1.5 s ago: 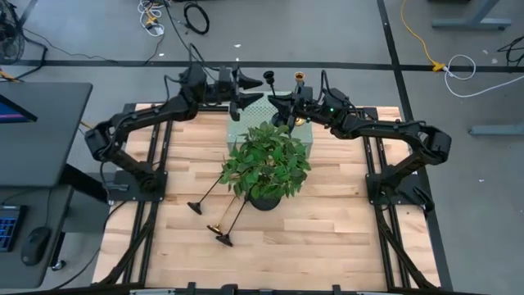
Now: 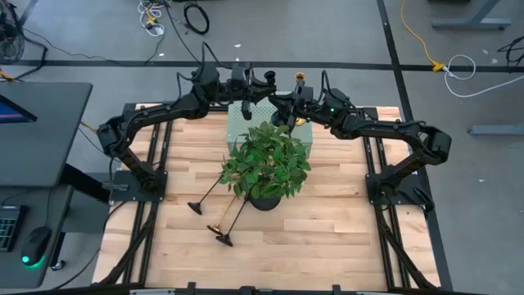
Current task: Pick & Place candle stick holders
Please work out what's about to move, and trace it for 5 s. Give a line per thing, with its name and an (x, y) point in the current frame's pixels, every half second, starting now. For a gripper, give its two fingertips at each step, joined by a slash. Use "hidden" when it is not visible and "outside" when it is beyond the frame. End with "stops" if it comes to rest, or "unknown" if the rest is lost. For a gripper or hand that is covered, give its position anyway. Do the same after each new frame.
black candlestick holder: (275, 100) (275, 100) (274, 99) (256, 86) (242, 80) (237, 83) (239, 86) stops
robot's left gripper: (276, 86)/(276, 87) (276, 87)/(276, 88) (272, 84)/(272, 84) (255, 73)/(255, 73) (244, 69)/(244, 70) (240, 74)/(240, 75) (239, 77)/(239, 77) (241, 78)/(241, 78) (239, 75)/(241, 80) (237, 75)/(241, 83) (235, 78)/(239, 87)
robot's right gripper: (268, 99)/(268, 98) (268, 100)/(268, 99) (267, 101)/(268, 99) (270, 103)/(272, 98) (279, 108)/(280, 103) (283, 119)/(283, 113) stops

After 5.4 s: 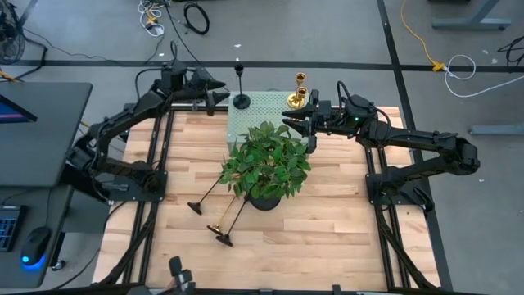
black candlestick holder: (211, 189) (211, 189) (211, 189) (211, 189) (211, 189) (211, 189) (211, 189) (211, 189) (211, 189) (210, 188) (210, 177)
robot's left gripper: (225, 85)/(229, 94) (208, 119)/(213, 126) (199, 150)/(205, 157) (197, 174)/(205, 181) (202, 186)/(210, 192) (202, 190)/(211, 196) (205, 192)/(213, 198) (206, 193)/(211, 197) (208, 195)/(210, 196) (209, 193)/(209, 194) (211, 186)/(211, 186)

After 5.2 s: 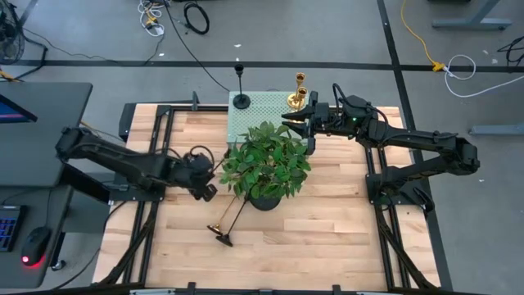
black candlestick holder: (210, 173) (216, 149) (221, 129) (225, 116) (227, 110) (232, 107) (239, 105) stops
robot's left gripper: (214, 175)/(214, 175) (221, 147)/(221, 147) (230, 127)/(230, 127) (230, 117)/(230, 117) (233, 110)/(233, 111) (242, 106)/(242, 106) (247, 106)/(247, 106) stops

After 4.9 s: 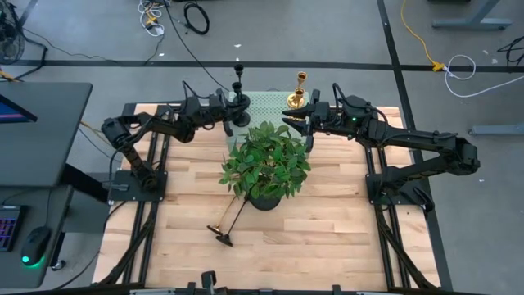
robot's left gripper: (247, 106)/(247, 106) (247, 104)/(248, 108) (243, 103)/(245, 111) (234, 104)/(235, 113) (219, 124)/(220, 132) (212, 171)/(214, 176) (208, 194)/(214, 197) (218, 211)/(225, 213) (222, 218)/(229, 220) stops

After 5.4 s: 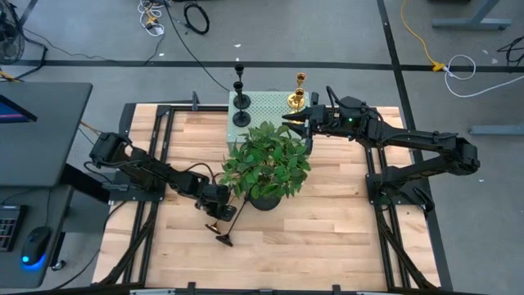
gold candlestick holder: (225, 208) (218, 190) (211, 171) (204, 152) (202, 107) (227, 73) (252, 66) (258, 67) stops
robot's left gripper: (226, 219)/(226, 219) (223, 221)/(223, 221) (216, 197)/(216, 197) (211, 157)/(211, 157) (208, 108)/(208, 108) (234, 76)/(234, 76) (263, 73)/(263, 73) (266, 75)/(266, 75) stops
robot's right gripper: (282, 123)/(283, 118) (282, 123)/(283, 118) (282, 123)/(283, 118) (282, 123)/(283, 118) (282, 122)/(283, 117) (282, 118)/(283, 112) (290, 92)/(293, 87) (294, 84)/(296, 79) (288, 75)/(290, 70) (265, 67)/(267, 61) (259, 67)/(263, 58)

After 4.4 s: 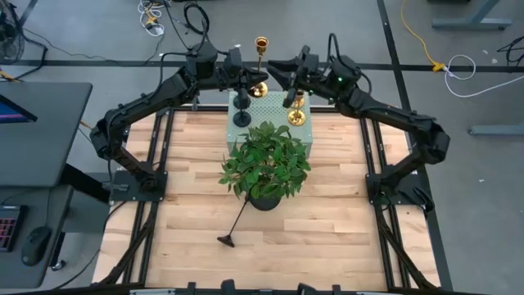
gold candlestick holder: (259, 67) (259, 68) (261, 70) (262, 72) (263, 71) (264, 70) (277, 69) (311, 73) (313, 93) (310, 104) (309, 115)
robot's left gripper: (267, 76)/(267, 76) (267, 76)/(267, 76) (269, 79)/(269, 79) (271, 82)/(271, 82) (271, 81)/(271, 82) (269, 76)/(271, 86) (242, 79)/(245, 91) (220, 83)/(223, 95) (221, 96)/(225, 107) (220, 103)/(224, 113) (221, 101)/(224, 112)
robot's right gripper: (267, 68)/(269, 63) (260, 67)/(263, 58) (258, 67)/(261, 59) (257, 68)/(259, 62) (257, 68)/(257, 67) (259, 66)/(259, 65) (270, 65)/(270, 65) (305, 68)/(305, 68) (309, 88)/(309, 88) (305, 100)/(305, 100) (304, 111)/(304, 111)

